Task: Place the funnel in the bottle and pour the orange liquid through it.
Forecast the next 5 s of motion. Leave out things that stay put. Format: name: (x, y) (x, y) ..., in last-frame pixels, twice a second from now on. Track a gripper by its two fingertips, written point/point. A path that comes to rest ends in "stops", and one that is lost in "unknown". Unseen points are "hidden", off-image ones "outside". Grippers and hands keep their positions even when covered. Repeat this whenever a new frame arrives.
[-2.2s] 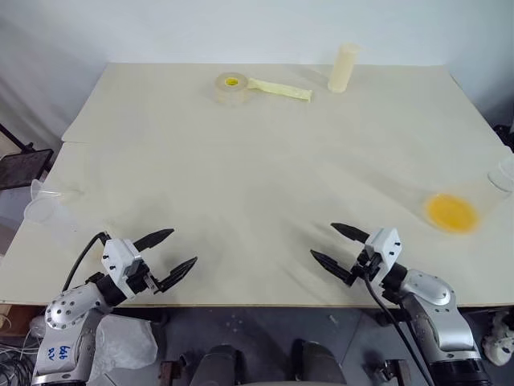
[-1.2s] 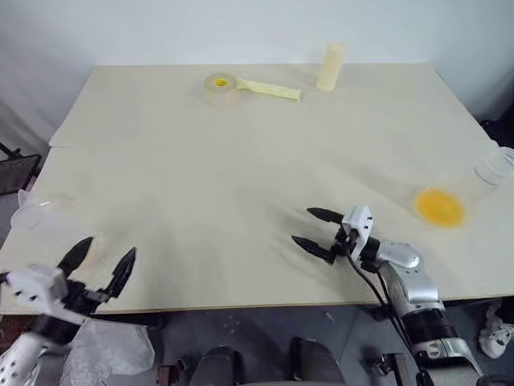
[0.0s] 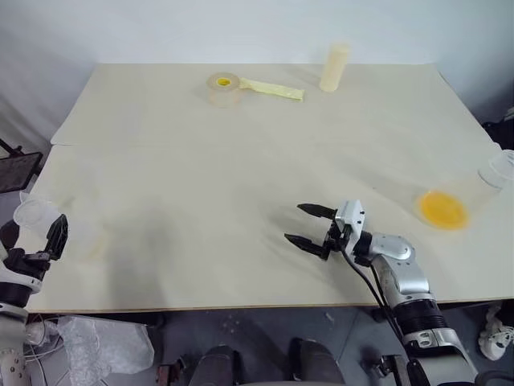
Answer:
small translucent conical bottle: (61, 231) (98, 205) (220, 173) (267, 183) (275, 193) (272, 193) (273, 194) (277, 194) (273, 194) stops
clear plastic funnel: (43, 203) (47, 205) (46, 210) (51, 206) (55, 204) (48, 209) (48, 209) (54, 205) (48, 208) (44, 211) (48, 205)
left gripper: (15, 219)/(64, 214) (73, 186)/(106, 189) (209, 152)/(231, 166) (265, 160)/(281, 179) (276, 167)/(290, 194) (227, 155)/(247, 185) (113, 185)/(148, 202) (15, 230)/(65, 231) (11, 212)/(60, 208) (25, 205)/(61, 202) (42, 201)/(59, 199)
right gripper: (296, 206)/(284, 234) (300, 203)/(286, 232) (312, 203)/(300, 237) (325, 208)/(313, 244) (331, 210)/(317, 246) (331, 207)/(319, 243) (327, 204)/(318, 241) (321, 204)/(315, 239) stops

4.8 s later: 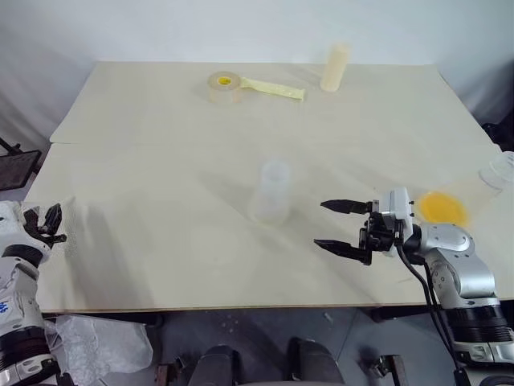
clear plastic funnel: (45, 212) (53, 191) (172, 133) (242, 122) (258, 136) (274, 150) (281, 157) stops
left gripper: (37, 207)/(59, 203) (52, 190)/(58, 190) (169, 137)/(172, 140) (235, 124)/(236, 129) (251, 135)/(251, 141) (266, 147)/(266, 153) (276, 135)/(270, 158) (276, 103)/(267, 154) (233, 148)/(233, 187) (208, 177)/(214, 210) (210, 184)/(216, 217)
right gripper: (320, 204)/(313, 240) (323, 202)/(314, 237) (330, 189)/(318, 226) (331, 189)/(317, 225) (332, 192)/(316, 228) (334, 195)/(315, 230) (338, 196)/(318, 230) (347, 195)/(326, 229) (428, 212)/(393, 233) (489, 217)/(445, 228) (503, 194)/(460, 200)

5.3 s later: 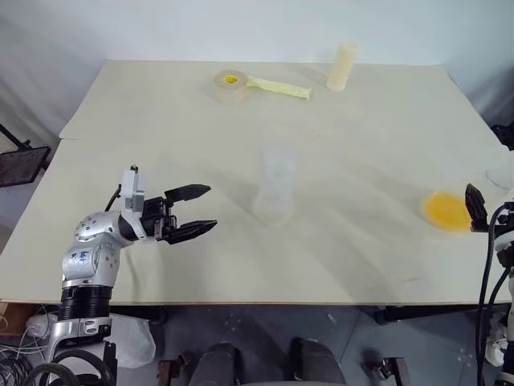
small translucent conical bottle: (276, 193) (274, 193) (272, 193) (270, 193) stops
large clear conical flask: (471, 194) (450, 179) (423, 162) (386, 142) (338, 125) (334, 113) (331, 98) (329, 89) (327, 84) (323, 83) (321, 79)
orange liquid: (447, 211) (429, 198) (406, 181) (388, 167) hidden (326, 124) (324, 111) (326, 104) (323, 101) (318, 101) (296, 127)
left gripper: (211, 187)/(218, 222) (210, 185)/(216, 220) (208, 182)/(214, 217) (207, 178)/(212, 213) (205, 174)/(211, 209) (206, 174)/(212, 209) (207, 175)/(212, 210) (207, 175)/(212, 210) (207, 174)/(212, 209) (207, 170)/(212, 207) (207, 170)/(212, 205)
right gripper: (512, 181)/(469, 183) (486, 153)/(448, 156) (455, 127)/(418, 134) (410, 102)/(376, 117) (331, 94)/(312, 130) (296, 105)/(295, 145) (289, 106)/(294, 144) (286, 105)/(293, 142) (283, 104)/(291, 140) (280, 108)/(289, 142) (277, 107)/(288, 140)

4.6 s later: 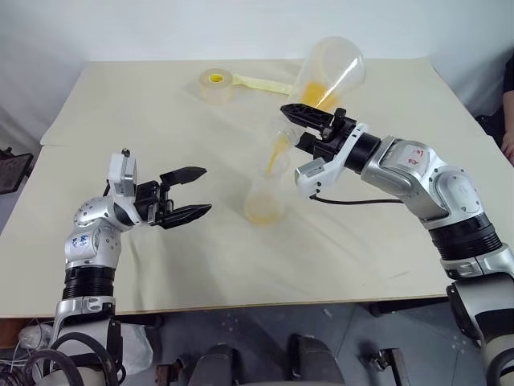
large clear conical flask: (323, 83) (320, 78) (318, 74) (318, 71) (315, 65) (312, 68) (339, 95) (390, 148) (410, 164) (413, 164) (415, 165)
orange liquid: (316, 101) (291, 134) (271, 173) (265, 202) (264, 209) stops
left gripper: (207, 170)/(212, 206) (207, 170)/(211, 205) (206, 168)/(211, 204) (206, 167)/(212, 202) (206, 166)/(212, 201) (206, 165)/(211, 200) (208, 164)/(212, 199) (211, 169)/(214, 203) (210, 166)/(218, 195) (208, 170)/(218, 198) (202, 184)/(213, 212)
right gripper: (279, 109)/(289, 142) (277, 106)/(287, 139) (274, 105)/(287, 138) (274, 105)/(286, 136) (271, 105)/(283, 131) (269, 107)/(280, 132) (330, 78)/(313, 110) (424, 107)/(385, 112) (444, 131)/(410, 134) (463, 108)/(418, 110) (417, 104)/(384, 131)

